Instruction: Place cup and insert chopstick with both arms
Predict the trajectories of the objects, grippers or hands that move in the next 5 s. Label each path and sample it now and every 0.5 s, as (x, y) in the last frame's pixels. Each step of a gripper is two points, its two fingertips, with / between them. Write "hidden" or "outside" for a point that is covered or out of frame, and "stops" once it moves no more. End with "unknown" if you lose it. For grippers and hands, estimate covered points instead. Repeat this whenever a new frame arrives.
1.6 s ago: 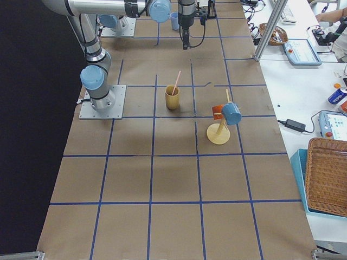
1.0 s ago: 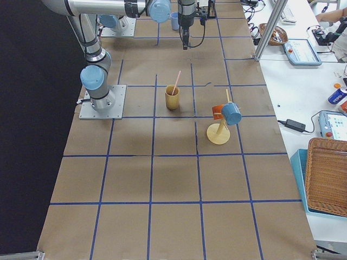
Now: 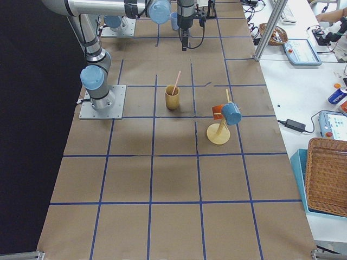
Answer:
light blue cup: (176, 21) (176, 21) (177, 21) hidden hidden hidden hidden hidden hidden (193, 53) (193, 53)
gripper: (184, 50)/(184, 45) (184, 54)/(184, 48) (185, 57)/(182, 51) (186, 63)/(180, 56) (187, 68)/(177, 60) (187, 72)/(176, 63) (188, 74)/(178, 65) (188, 76)/(179, 67) (185, 77)/(178, 70) (182, 78)/(178, 73) (181, 78)/(178, 75)

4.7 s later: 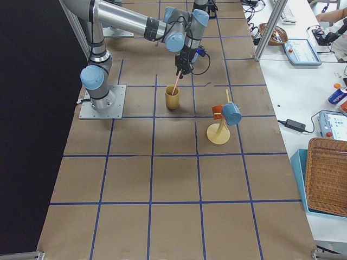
pink chopstick: (175, 86) (174, 87) (174, 88) (177, 85) (181, 73) (184, 60) (190, 46) (197, 31) (196, 32) (194, 36) (191, 40)
gripper: (181, 78)/(177, 74) (180, 77)/(178, 75) (181, 76)/(179, 75) (183, 73)/(181, 72) (185, 61)/(184, 59) (188, 46)/(187, 45) (192, 32)/(191, 31) (198, 18)/(197, 17) (197, 20)/(196, 18) (195, 23)/(194, 22) (194, 27)/(192, 26)

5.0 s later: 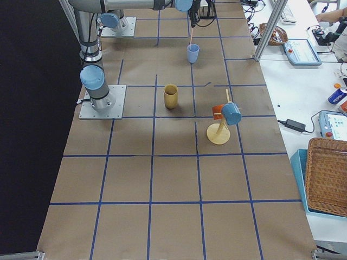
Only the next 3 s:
pink chopstick: (191, 40) (192, 46) (193, 51) stops
gripper: (194, 27)/(192, 26) (195, 30)/(193, 26) (196, 33)/(193, 27) (195, 37)/(192, 32) (189, 43)/(188, 37) (184, 44)/(183, 38) (178, 45)/(178, 40)

